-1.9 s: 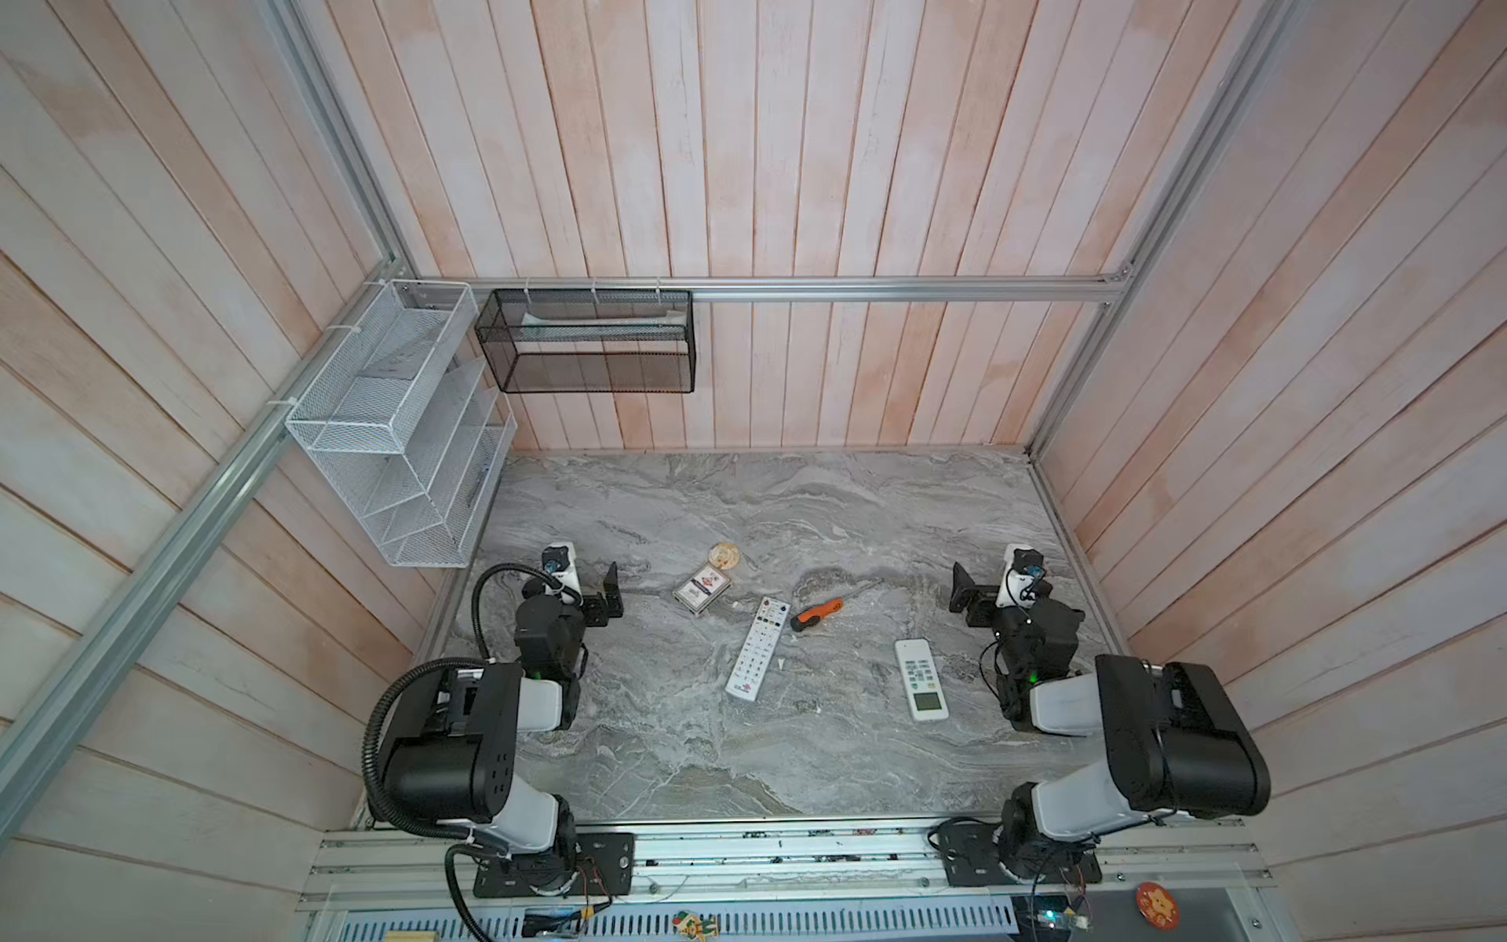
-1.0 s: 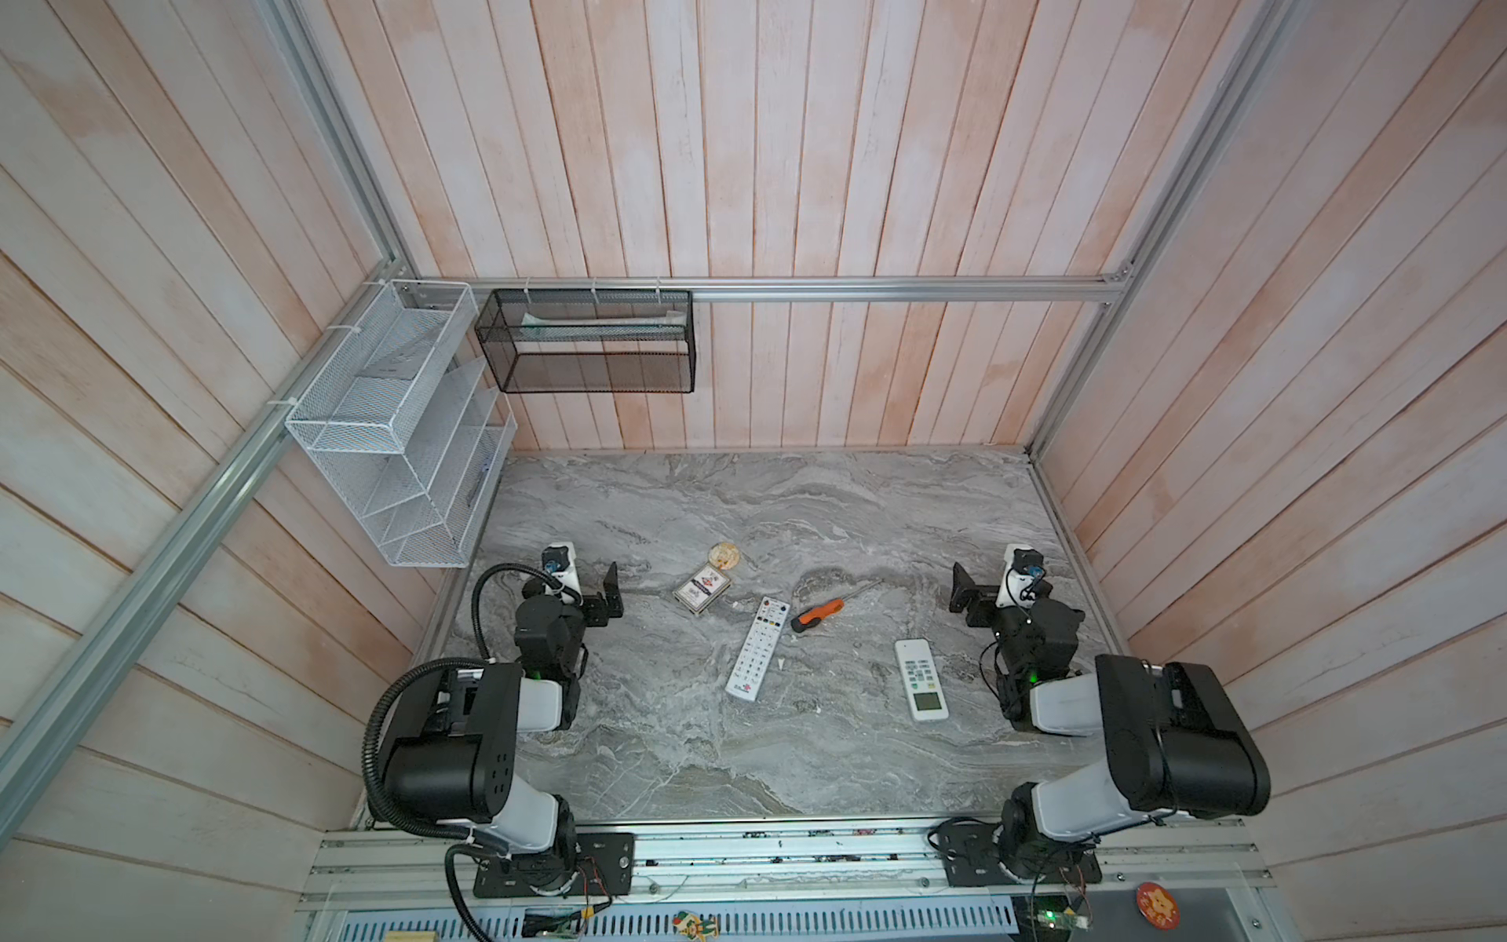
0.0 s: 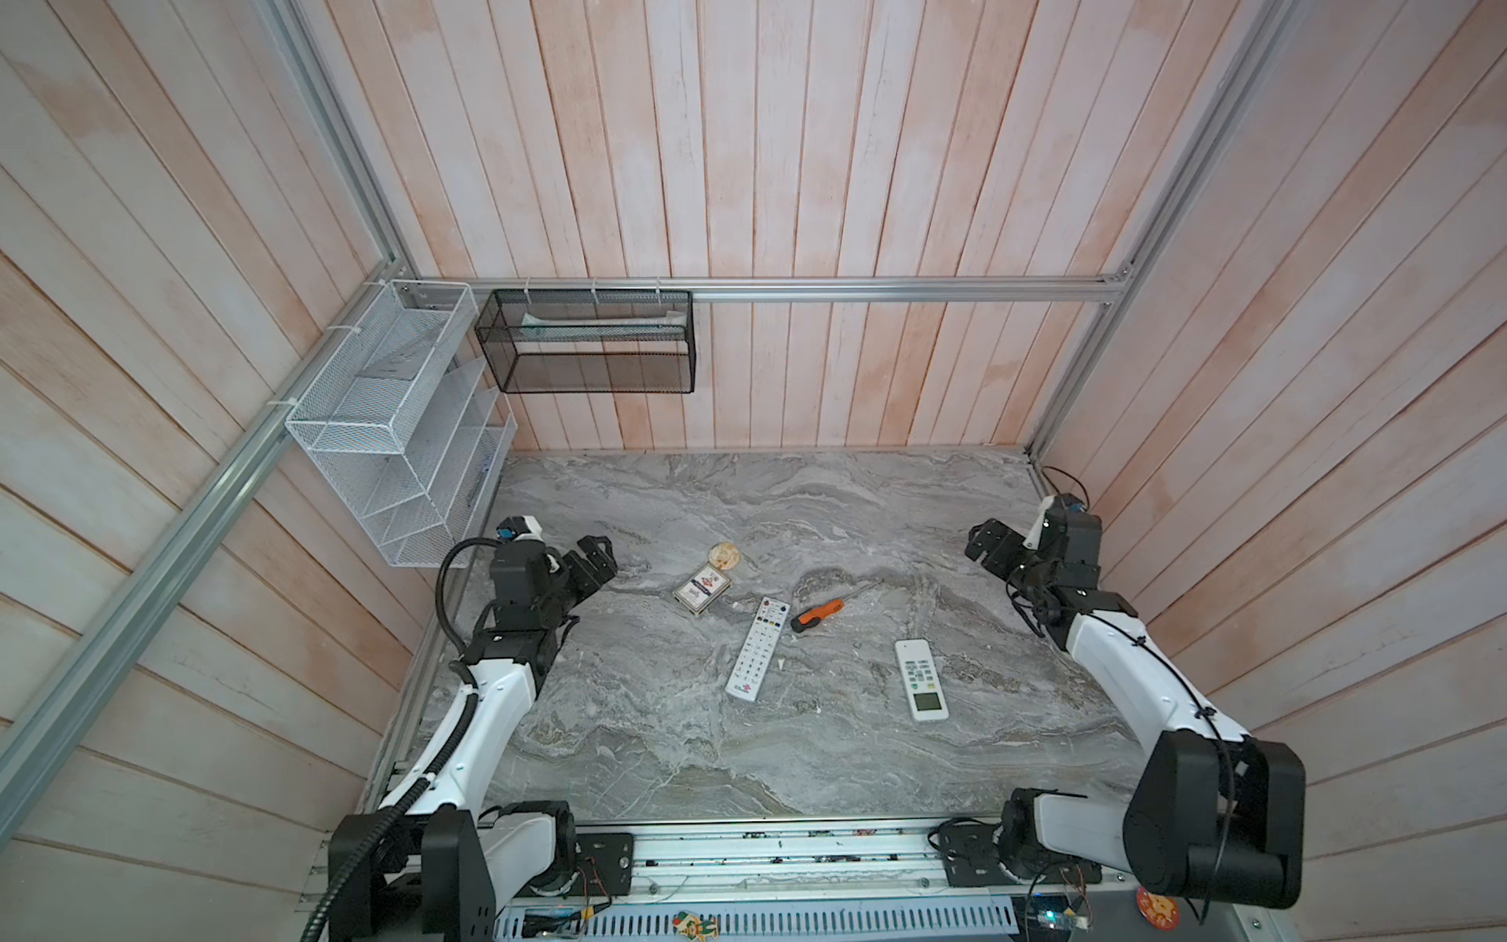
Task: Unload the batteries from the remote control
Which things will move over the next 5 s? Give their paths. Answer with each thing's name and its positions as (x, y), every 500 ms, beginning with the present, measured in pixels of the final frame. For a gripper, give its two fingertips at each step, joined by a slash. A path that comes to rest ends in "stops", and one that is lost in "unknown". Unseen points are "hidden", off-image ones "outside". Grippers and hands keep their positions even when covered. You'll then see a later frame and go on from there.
white remote with display: (921, 678) (921, 678) (921, 678) (916, 669) (892, 624) (827, 590) (792, 586) (787, 586) (781, 588) (766, 579) (750, 577)
robot's left gripper: (565, 573)/(608, 542) (634, 615)/(672, 587) (640, 621)/(677, 592) (640, 624)/(677, 595) (645, 615)/(681, 588) (719, 609)/(756, 594) (773, 602)/(808, 594) (782, 600)/(796, 596) (778, 602)/(786, 601) (745, 589)/(754, 594) (715, 590)/(721, 598)
robot's right gripper: (973, 531)/(1020, 560) (904, 624)/(954, 637) (886, 660)/(935, 666) (896, 663)/(928, 664) (879, 616)/(908, 619) (819, 550)/(841, 565) (776, 547)/(797, 563) (777, 549)/(798, 564) (772, 550)/(801, 570) (804, 537)/(844, 557) (785, 551)/(815, 579)

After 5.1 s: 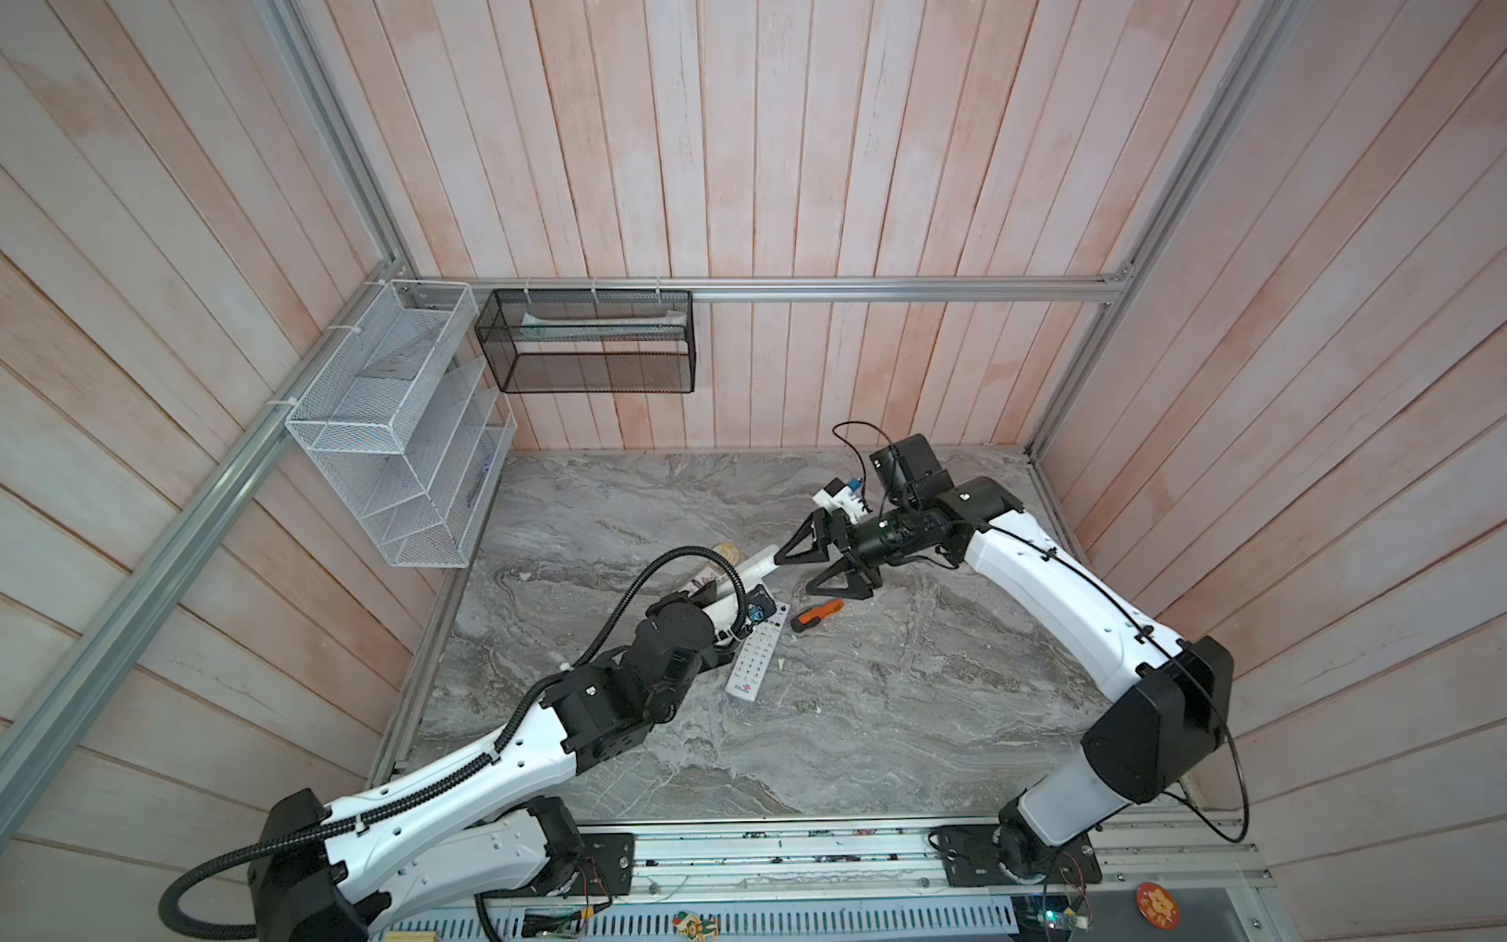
white remote with display: (746, 577) (751, 577) (753, 582) (756, 589) (772, 570) (784, 524) (782, 512) (772, 522) (761, 532) stops
white battery cover: hidden hidden hidden (789, 570) (805, 558) (819, 516) (818, 505) (809, 515) (799, 525) stops
robot's left gripper: (714, 584)/(720, 593) (724, 582)/(731, 590) (726, 584)/(731, 592) (723, 575)/(742, 603) (685, 559)/(747, 601) (628, 551)/(657, 519) (732, 548)/(733, 510) (745, 541)/(743, 514) (747, 532)/(747, 527) stops
robot's right gripper: (777, 560)/(806, 588) (766, 550)/(788, 574) (764, 556)/(774, 568) (769, 562)/(771, 567) (788, 546)/(792, 551) (809, 502)/(811, 506) (797, 478)/(798, 482) (777, 508)/(777, 511) (778, 512)/(779, 516) (786, 504)/(795, 522) (790, 517)/(804, 530)

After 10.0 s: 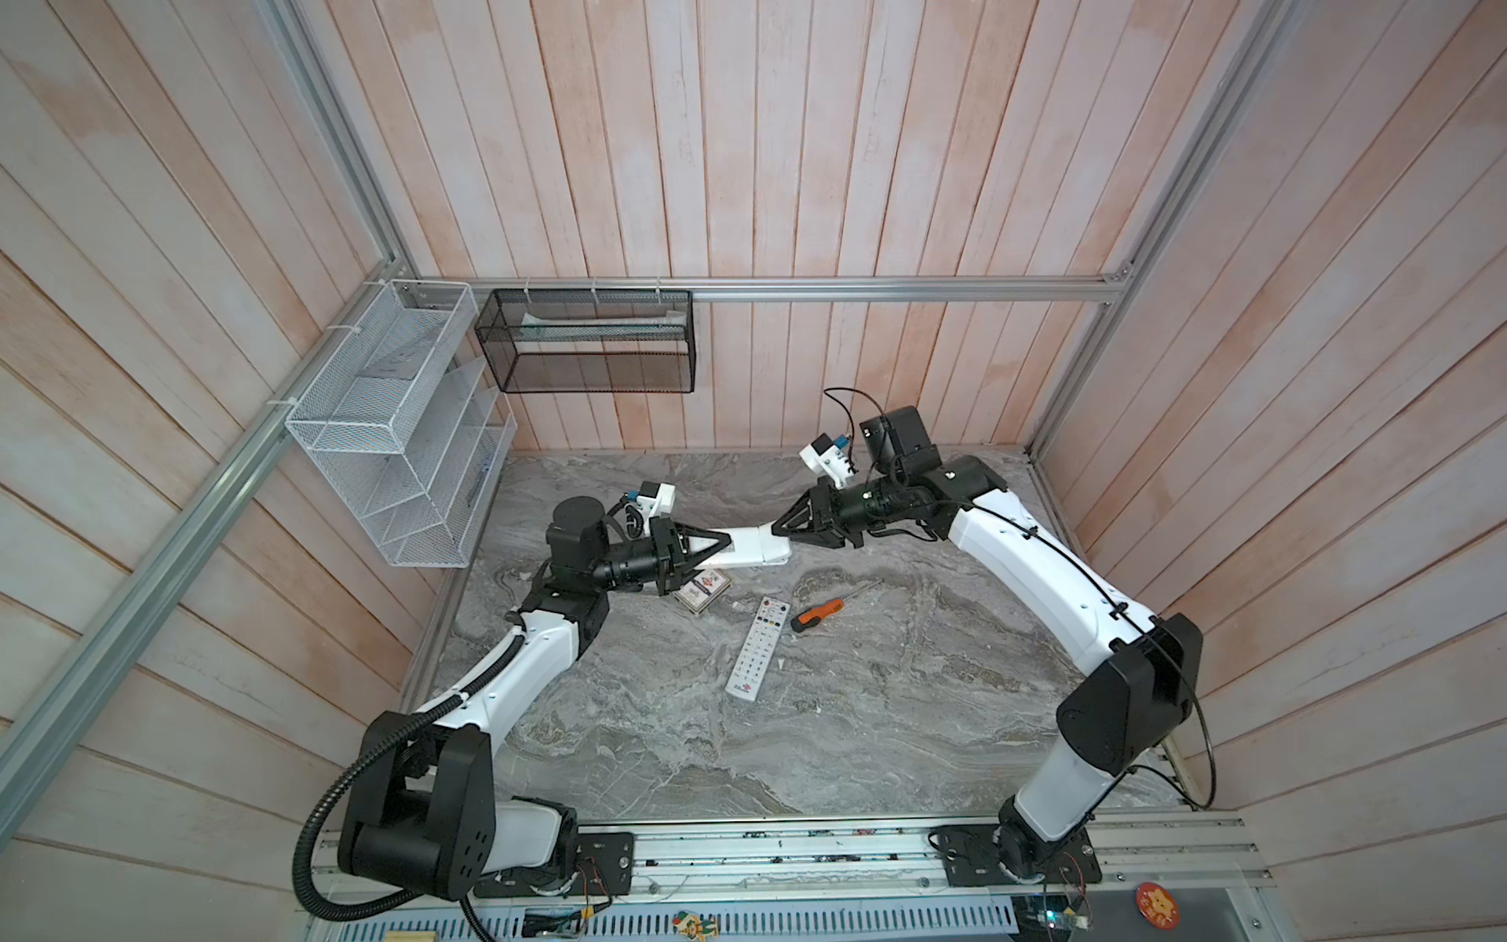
white remote with display: (739, 546) (732, 548) (727, 554) (725, 559) (725, 562) (725, 563) (725, 563) (728, 567) (730, 565) (737, 570) (739, 577)
white battery cover: (775, 542) (789, 542) (833, 593) (854, 667) stops
robot's right gripper: (772, 531)/(779, 535) (773, 527)/(776, 529) (846, 568)/(848, 570) (849, 648)/(851, 650) (843, 659)/(844, 661) (856, 660)/(867, 671) (887, 594)/(919, 611) (782, 550)/(799, 558) (754, 571)/(770, 580) stops

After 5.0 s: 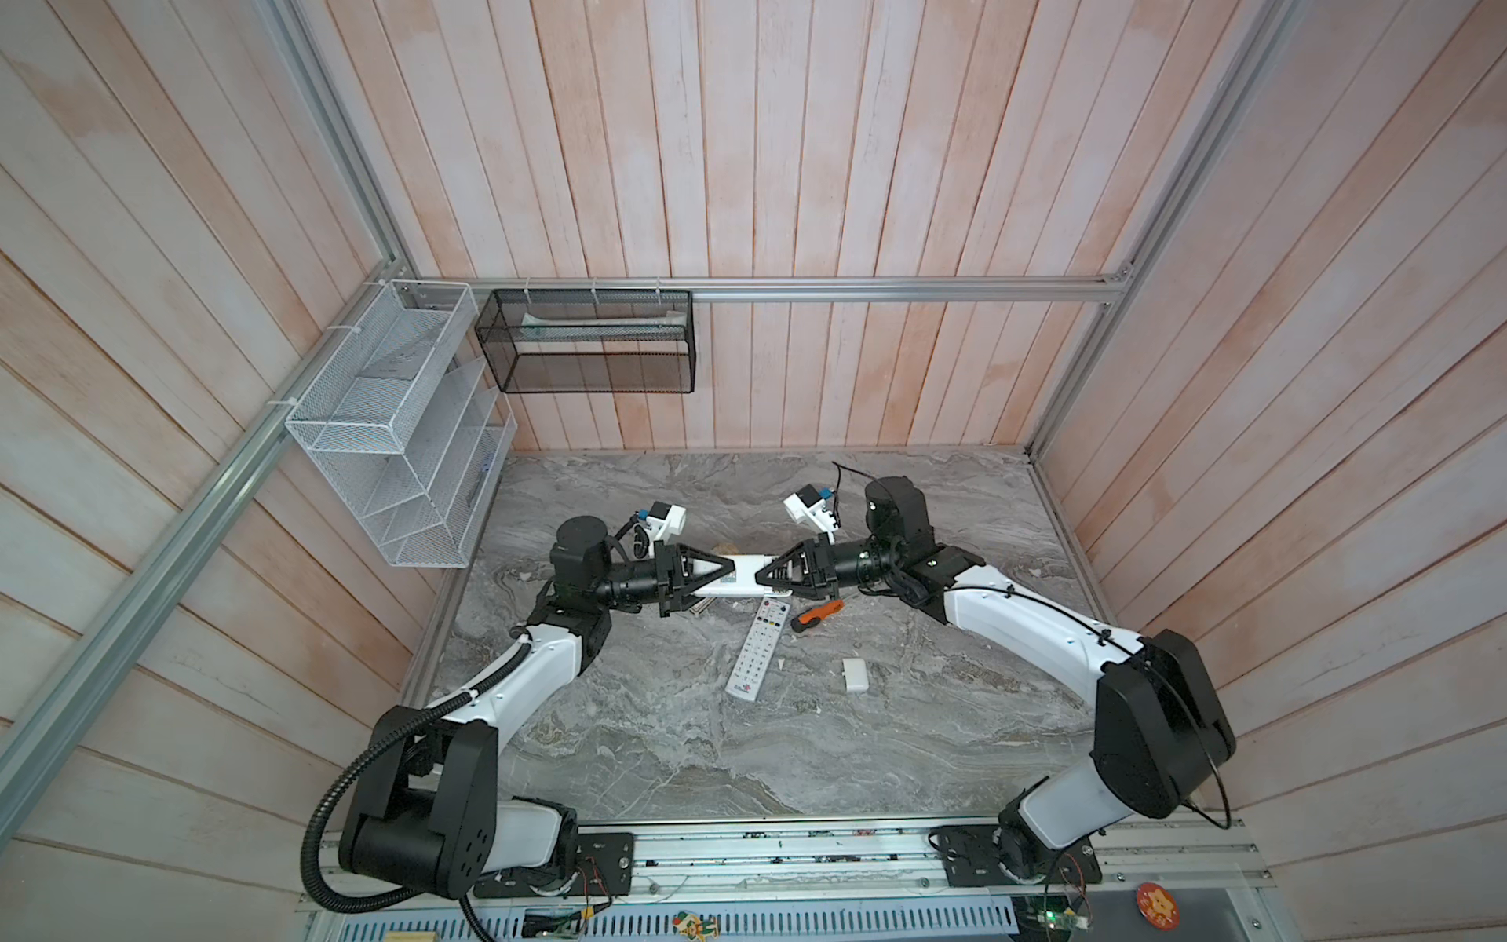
white remote with display: (739, 577) (766, 611) (794, 684) (799, 705) stops
robot's left gripper: (732, 575)/(733, 565) (687, 579)/(690, 561) (687, 594)/(691, 575) (687, 595)/(691, 575) (688, 597)/(692, 577) (686, 601)/(691, 581) (681, 602)/(688, 584) (678, 610)/(687, 592) (676, 614)/(684, 596) (673, 618)/(682, 599) (678, 604)/(686, 584)
robot's right gripper: (757, 579)/(759, 583) (784, 615)/(787, 617) (822, 715)/(825, 717) (804, 704)/(816, 710) (801, 679)/(827, 686) (821, 635)/(859, 647) (820, 554)/(848, 588) (804, 593)/(829, 621) (809, 608)/(827, 630) (816, 623)/(826, 634) (842, 567)/(855, 575)

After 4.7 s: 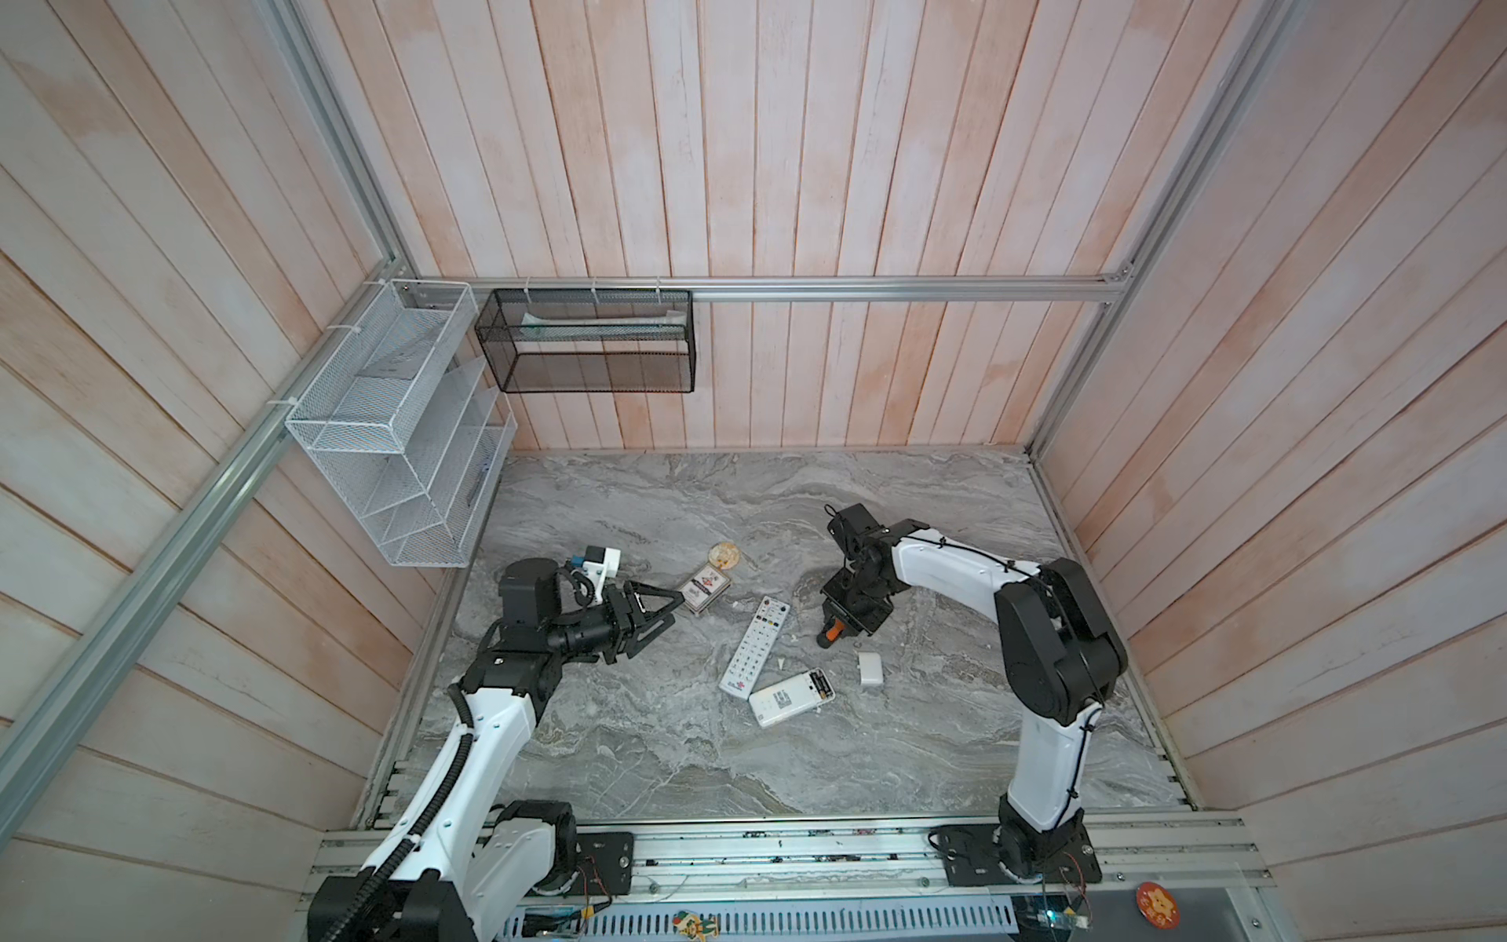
orange-handled screwdriver: (850, 610) (810, 577) (770, 544) (745, 557) (742, 564) (742, 565) (725, 536) (716, 517) (718, 517) (724, 516) (739, 518)
robot's left gripper: (673, 617)/(682, 598) (690, 582)/(697, 562) (728, 539)/(731, 524) (732, 534)/(734, 523) (734, 531)/(735, 529) (731, 533)/(732, 532) (693, 508)/(693, 506) (689, 502)/(689, 500) (690, 503)/(690, 502) (689, 502)/(688, 501) (690, 549)/(694, 526)
robot's right gripper: (829, 622)/(841, 632) (826, 559)/(836, 561) (773, 584)/(778, 580) (748, 595)/(752, 592) (747, 607)/(752, 604) (746, 605)/(755, 600) (772, 527)/(793, 537) (745, 500)/(764, 516) (741, 512)/(754, 523) (740, 518)/(747, 524) (809, 509)/(817, 516)

